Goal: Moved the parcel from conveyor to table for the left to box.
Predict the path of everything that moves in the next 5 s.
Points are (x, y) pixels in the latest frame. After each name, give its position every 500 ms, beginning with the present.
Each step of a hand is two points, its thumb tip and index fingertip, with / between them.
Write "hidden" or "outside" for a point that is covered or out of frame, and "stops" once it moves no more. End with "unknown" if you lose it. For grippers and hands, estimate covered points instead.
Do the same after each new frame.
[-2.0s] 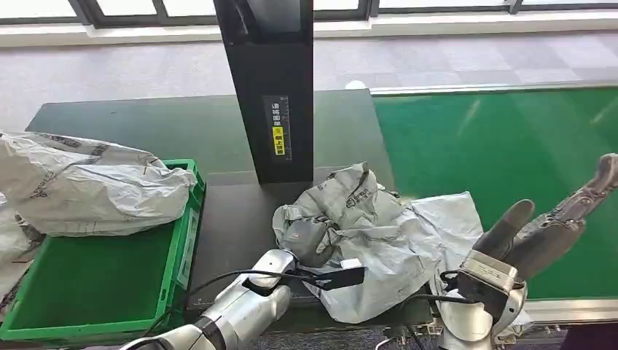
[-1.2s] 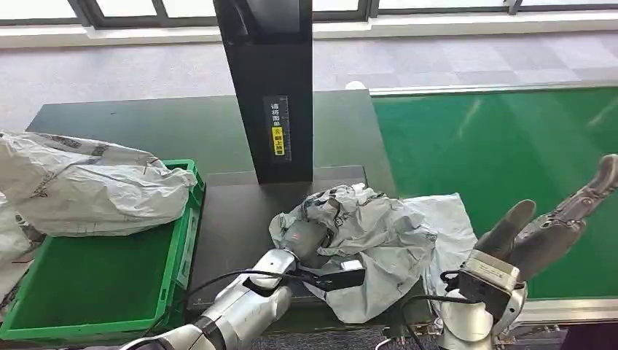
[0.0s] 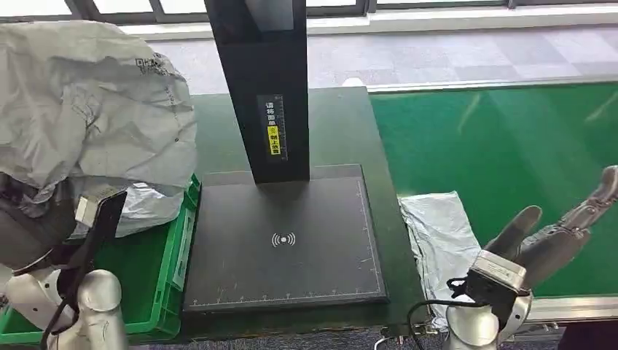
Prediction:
white printed parcel bag: (85, 116) (68, 147) (52, 178) (43, 190) (39, 196) (72, 223) (78, 245) (77, 251) (74, 262) (71, 271) (70, 274)
left robot hand: (66, 180)/(24, 191) (47, 204)/(15, 218) (29, 229)/(5, 244) (14, 236)/(1, 252) (6, 235)/(0, 250) (12, 214)/(0, 234) (4, 177)/(0, 219) (61, 187)/(0, 197) (111, 208)/(65, 173) (145, 221)/(125, 156) (149, 224)/(133, 155)
right robot hand: (537, 209)/(610, 168) (536, 210)/(609, 171) (534, 212)/(608, 173) (529, 212)/(600, 174) (524, 212)/(593, 175) (529, 214)/(595, 181) (538, 218)/(603, 188) (528, 219)/(588, 194) (481, 233)/(529, 210) (440, 246)/(475, 230) (436, 255)/(466, 246)

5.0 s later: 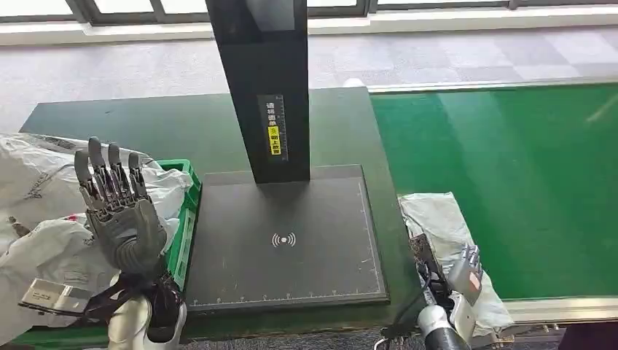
plain light gray parcel bag: (451, 263) (446, 265) (445, 268) (505, 238) (510, 210) (400, 203) (330, 217) (300, 244) (291, 255) stops
left robot hand: (149, 224)/(133, 155) (152, 224)/(136, 154) (151, 224)/(135, 155) (154, 225)/(138, 157) (160, 225)/(146, 158) (168, 223)/(158, 159) (174, 222)/(165, 161) (179, 224)/(169, 160) (181, 224)/(170, 160) (189, 220)/(178, 157) (278, 212)/(266, 159)
right robot hand: (436, 254)/(467, 246) (431, 259)/(451, 250) (438, 261)/(455, 255) (505, 249)/(522, 247) (516, 229)/(536, 227) (413, 205)/(435, 199) (343, 209)/(364, 198) (313, 226)/(332, 203) (310, 229)/(330, 201) (351, 209)/(373, 181) (465, 196)/(523, 157)

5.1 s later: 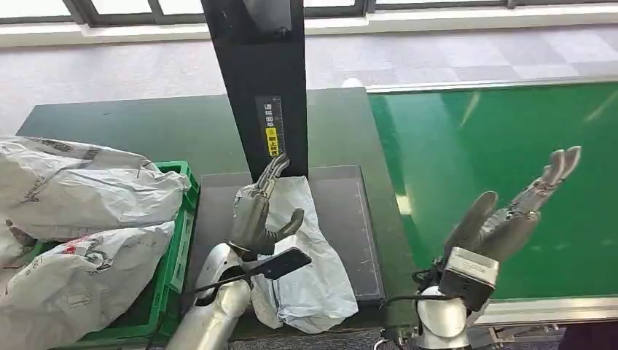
plain light gray parcel bag: (291, 255) (291, 255) (291, 256) (294, 262) (310, 212) (281, 171) (163, 133) (102, 150) (102, 174) (115, 185) (122, 196)
left robot hand: (299, 211)/(288, 160) (310, 241)/(313, 200) (309, 252)/(314, 226) (314, 256)/(313, 237) (308, 212)/(294, 195) (242, 166)/(216, 176) (126, 138)/(102, 166) (49, 148)/(34, 177) (61, 175)/(49, 192) (79, 171)/(48, 177) (57, 154)/(9, 181)
right robot hand: (491, 193)/(558, 152) (555, 195)/(617, 204) (563, 189)/(617, 214) (565, 192)/(617, 218) (563, 192)/(617, 220) (553, 188)/(617, 210) (550, 189)/(617, 208) (551, 189)/(617, 208) (553, 189)/(617, 208) (553, 195)/(617, 212) (554, 200)/(617, 224)

